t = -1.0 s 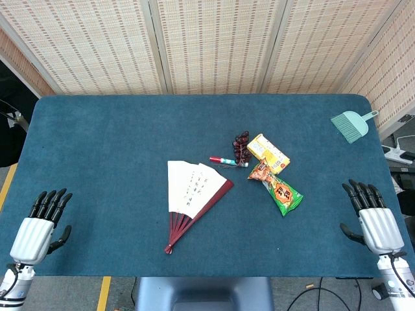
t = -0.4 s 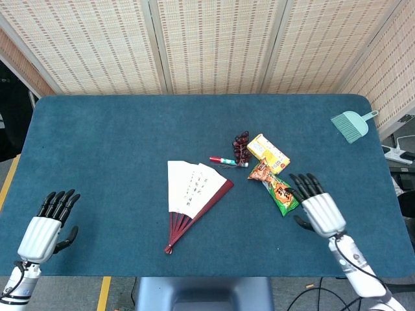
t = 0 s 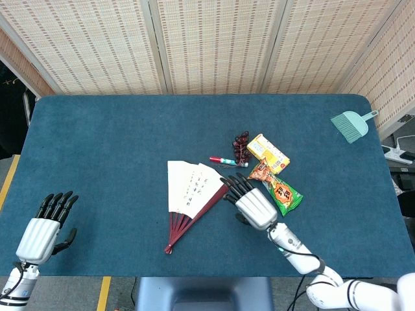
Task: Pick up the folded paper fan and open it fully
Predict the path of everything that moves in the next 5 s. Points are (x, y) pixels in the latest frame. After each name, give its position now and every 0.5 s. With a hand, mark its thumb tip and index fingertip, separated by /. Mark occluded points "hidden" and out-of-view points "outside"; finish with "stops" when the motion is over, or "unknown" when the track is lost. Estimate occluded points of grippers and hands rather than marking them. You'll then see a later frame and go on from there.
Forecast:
white paper fan with dark red ribs: (192, 196) (192, 196) (192, 196) (191, 195) (189, 191) (187, 181) (168, 168) (152, 164) (145, 161) (142, 160) (139, 161)
left robot hand: (75, 229)/(78, 196) (75, 230)/(77, 196) (69, 229)/(69, 194) (67, 228)/(66, 193) (67, 227)/(67, 193) (89, 220)/(93, 197) (112, 207)/(111, 179) (128, 190)/(126, 167) (138, 185)/(135, 171) (144, 182)/(139, 172) (144, 176)/(138, 165)
right robot hand: (237, 215)/(224, 197) (212, 203)/(207, 196) (204, 203)/(198, 197) (200, 203)/(195, 195) (196, 196)/(192, 187) (186, 176)/(183, 165) (179, 159)/(176, 145) (168, 152)/(166, 137) (161, 151)/(161, 136) (159, 150)/(159, 135) (157, 152)/(157, 137)

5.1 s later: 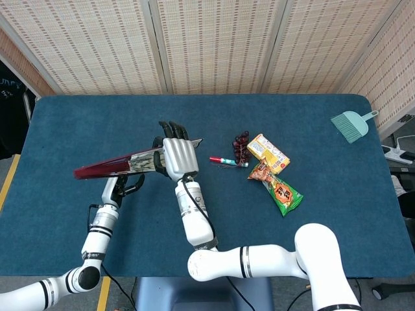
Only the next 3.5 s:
white paper fan with dark red ribs: (139, 162) (140, 159) (150, 155) (164, 151) (165, 152) (164, 161) (160, 178) (160, 203)
left robot hand: (143, 174)/(137, 164) (139, 173)/(134, 163) (127, 168)/(124, 158) (111, 163)/(109, 154) (100, 159)/(98, 151) (94, 161)/(92, 155) (91, 173)/(86, 162) (87, 184)/(75, 160)
right robot hand: (156, 153)/(157, 137) (159, 150)/(160, 135) (170, 146)/(170, 132) (188, 146)/(187, 132) (202, 152)/(199, 139) (211, 161)/(208, 150) (215, 180)/(210, 167) (222, 205)/(214, 187)

